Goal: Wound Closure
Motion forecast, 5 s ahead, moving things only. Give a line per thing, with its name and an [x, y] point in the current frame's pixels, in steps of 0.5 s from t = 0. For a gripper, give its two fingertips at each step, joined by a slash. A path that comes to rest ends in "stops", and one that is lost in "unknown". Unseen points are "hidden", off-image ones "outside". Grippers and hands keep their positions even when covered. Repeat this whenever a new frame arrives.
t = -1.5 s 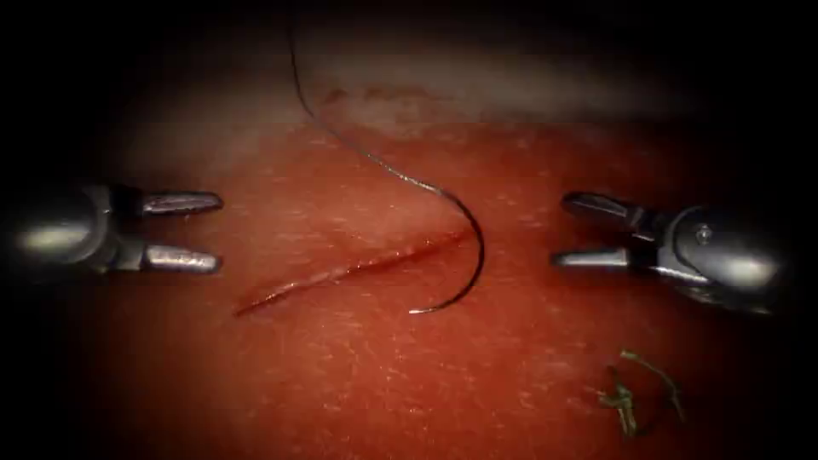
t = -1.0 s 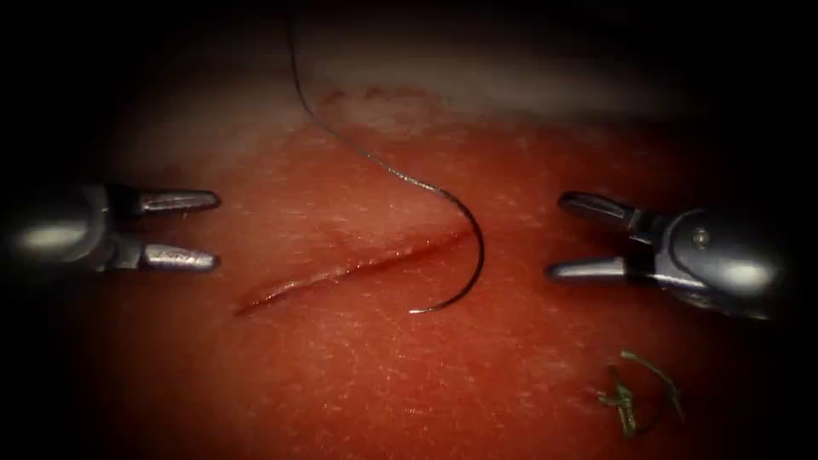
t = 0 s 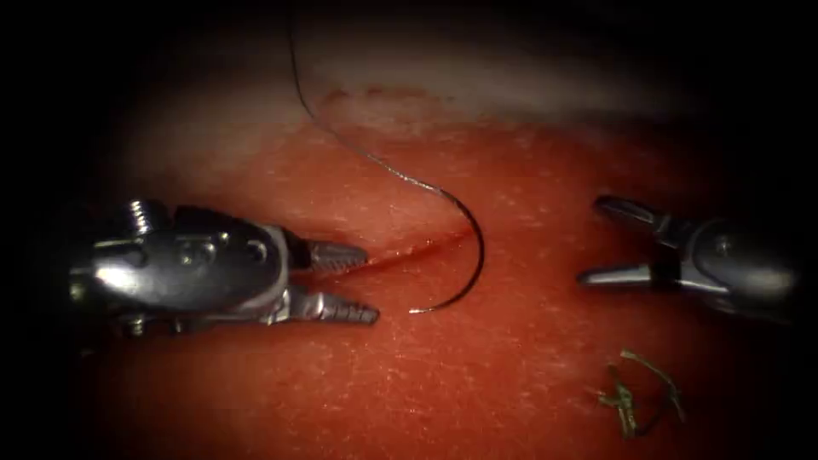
curved suture needle: [460, 256] [460, 256] [460, 256] [453, 255] [436, 252] [419, 249] [417, 250] [421, 252] [436, 254] [468, 246] [453, 247]
blue-green suture thread: [332, 128] [332, 128] [332, 128] [329, 122] [322, 106] [314, 91] [317, 82] [317, 79] [322, 82] [357, 74] [359, 68]
left gripper: [367, 257]/[378, 317] [394, 272]/[405, 328] [421, 286]/[432, 339] [426, 299]/[436, 343] [400, 307]/[405, 340] [373, 316]/[374, 336] [362, 326]/[360, 339] [365, 331]/[363, 345] [367, 307]/[368, 330] [356, 274]/[375, 332] [390, 251]/[416, 299]
right gripper: [594, 203]/[578, 279] [590, 204]/[573, 280] [585, 205]/[568, 282] [570, 199]/[549, 273] [539, 184]/[509, 250] [508, 168]/[470, 226] [449, 153]/[399, 211] [429, 156]/[394, 194] [431, 157]/[412, 178] [453, 140]/[441, 157] [433, 135]/[424, 158]

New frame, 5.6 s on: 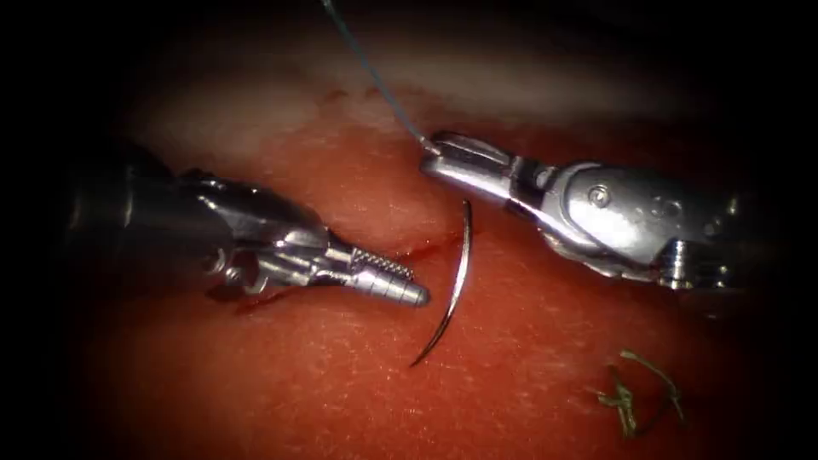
curved suture needle: [449, 250] [435, 239] [422, 227] [401, 224] [388, 206] [389, 215] [395, 220] [393, 215] [374, 192] [347, 173] [304, 179]
blue-green suture thread: [368, 70] [369, 66] [369, 61] [324, 63] [268, 69] [268, 90] [263, 105] [275, 110] [324, 90] [350, 100] [313, 187]
left gripper: [414, 276]/[429, 298] [422, 288]/[435, 306] [431, 300]/[441, 314] [405, 284]/[408, 292] [393, 256]/[394, 262] [398, 253]/[398, 260] [405, 253]/[405, 260] [387, 267]/[388, 281] [326, 296]/[329, 330] [287, 319]/[291, 364] [320, 324]/[322, 352]
right gripper: [432, 138]/[422, 164] [425, 128]/[415, 153] [418, 118]/[408, 143] [406, 117]/[384, 176] [419, 88]/[372, 193] [431, 76]/[370, 173] [416, 98]/[371, 167] [385, 113]/[370, 143] [349, 91]/[342, 120] [305, 84]/[306, 111] [258, 114]/[262, 141]

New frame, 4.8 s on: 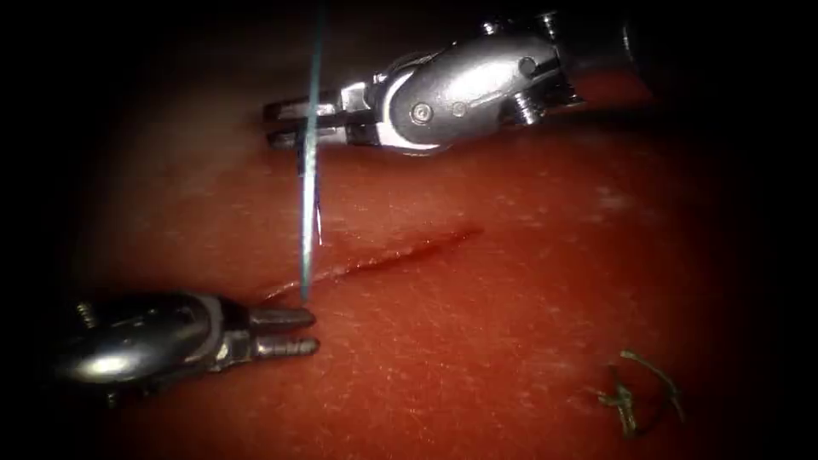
curved suture needle: [312, 174] [293, 187] [285, 212] [282, 221] [278, 229] [275, 238] [282, 252] [283, 251] [276, 233] [270, 226] [260, 220]
blue-green suture thread: [309, 179] [320, 198] [335, 230] [340, 244] [346, 258] [351, 272] [353, 275] [343, 258] [319, 221] [291, 190] [235, 120]
left gripper: [314, 317]/[318, 346] [327, 333]/[329, 360] [322, 344]/[323, 369] [320, 345]/[322, 370] [319, 346]/[320, 371] [317, 348]/[318, 372] [317, 348]/[318, 371] [318, 347]/[320, 370] [318, 344]/[320, 366] [314, 339]/[315, 361] [311, 341]/[312, 362]
right gripper: [263, 112]/[267, 139] [249, 118]/[253, 144] [242, 149]/[247, 175] [239, 164]/[244, 188] [236, 178]/[242, 201] [233, 193]/[239, 215] [241, 211]/[247, 233] [244, 210]/[249, 232] [240, 192]/[244, 216] [236, 190]/[240, 214] [224, 175]/[228, 197]

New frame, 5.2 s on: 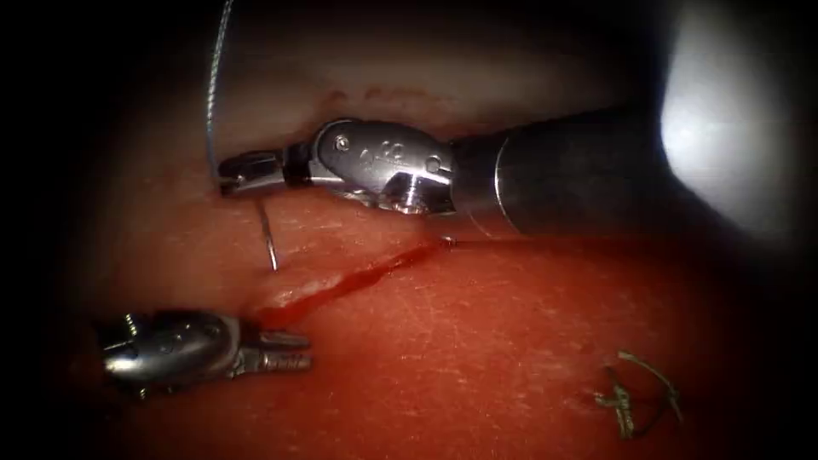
curved suture needle: [256, 217] [254, 220] [260, 242] [271, 275] [278, 306] [280, 276] [281, 272] [282, 269] [277, 271] [285, 304] [287, 290]
blue-green suture thread: [213, 92] [176, 87] [161, 99] [158, 113] [158, 128] [196, 98] [200, 94] [204, 93] [262, 92] [280, 107] [279, 120]
left gripper: [309, 341]/[311, 363] [311, 343]/[312, 364] [311, 344]/[313, 366] [311, 346]/[313, 367] [299, 352]/[300, 372] [258, 357]/[260, 388] [279, 312]/[289, 375] [304, 309]/[316, 371] [306, 317]/[313, 347] [314, 346]/[317, 365] [314, 334]/[316, 354]
right gripper: [219, 169]/[222, 190] [218, 173]/[218, 195] [221, 196]/[220, 218] [234, 229]/[231, 251] [250, 249]/[247, 276] [295, 180]/[293, 230] [305, 175]/[304, 227] [303, 178]/[301, 229] [301, 179]/[299, 232] [299, 183]/[297, 236] [311, 179]/[306, 230]

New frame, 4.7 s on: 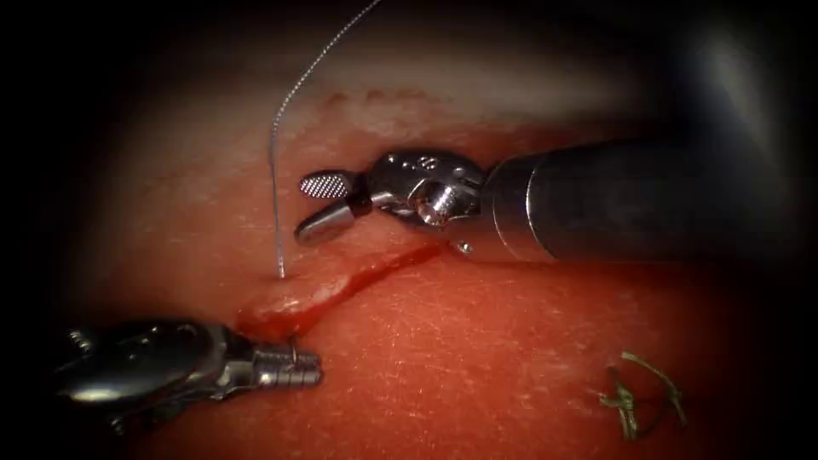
curved suture needle: [289, 319] [286, 270] [283, 221] [280, 172] [321, 217] [335, 215] [339, 217] [344, 220] [349, 224] [336, 244] [329, 258]
blue-green suture thread: [281, 115] [278, 124] [275, 132] [272, 141] [286, 170] [289, 166] [290, 166] [291, 165] [291, 164] [286, 161] [282, 160]
left gripper: [318, 359]/[321, 377] [311, 317]/[313, 338] [303, 275]/[305, 299] [295, 233]/[298, 261] [339, 294]/[340, 318] [355, 293]/[355, 317] [351, 287]/[354, 320] [333, 270]/[343, 327] [316, 253]/[332, 333] [293, 287]/[300, 324] [283, 296]/[285, 308]
right gripper: [299, 185]/[295, 238] [318, 175]/[314, 224] [337, 166]/[332, 211] [357, 156]/[350, 198] [345, 170]/[337, 202] [338, 178]/[329, 209] [331, 176]/[321, 205] [329, 180]/[321, 203] [326, 185]/[321, 201] [308, 190]/[305, 206] [294, 194]/[294, 211]

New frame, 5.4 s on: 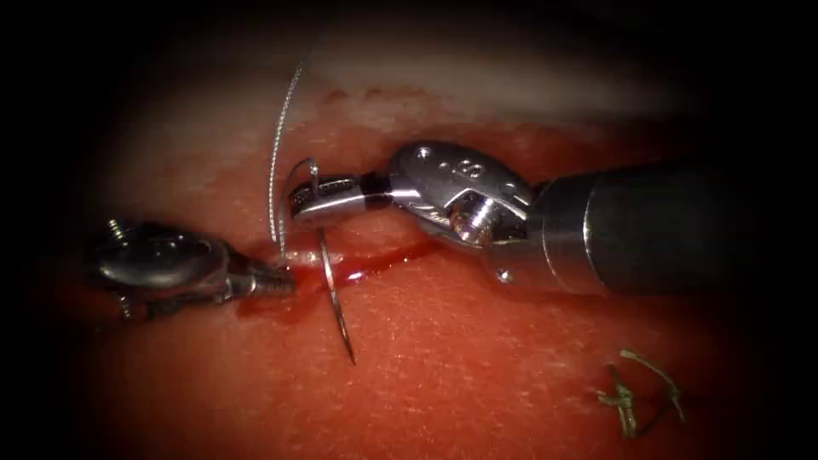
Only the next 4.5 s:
curved suture needle: [329, 262] [327, 264] [323, 257] [308, 243] [291, 234] [289, 238] [290, 245] [291, 249] [285, 258] [280, 262]
left gripper: [290, 275]/[294, 286] [279, 295]/[277, 305] [275, 308]/[269, 318] [275, 312]/[268, 323] [270, 319]/[265, 331] [271, 323]/[265, 335] [268, 320]/[262, 333] [263, 319]/[258, 331] [268, 342]/[263, 355] [298, 417]/[294, 431]
right gripper: [290, 195]/[291, 215] [289, 194]/[291, 214] [287, 182]/[289, 204] [275, 163]/[275, 184] [258, 155]/[258, 175] [251, 160]/[251, 182] [256, 161]/[253, 183] [261, 166]/[257, 188] [254, 178]/[251, 201] [250, 183]/[246, 206]

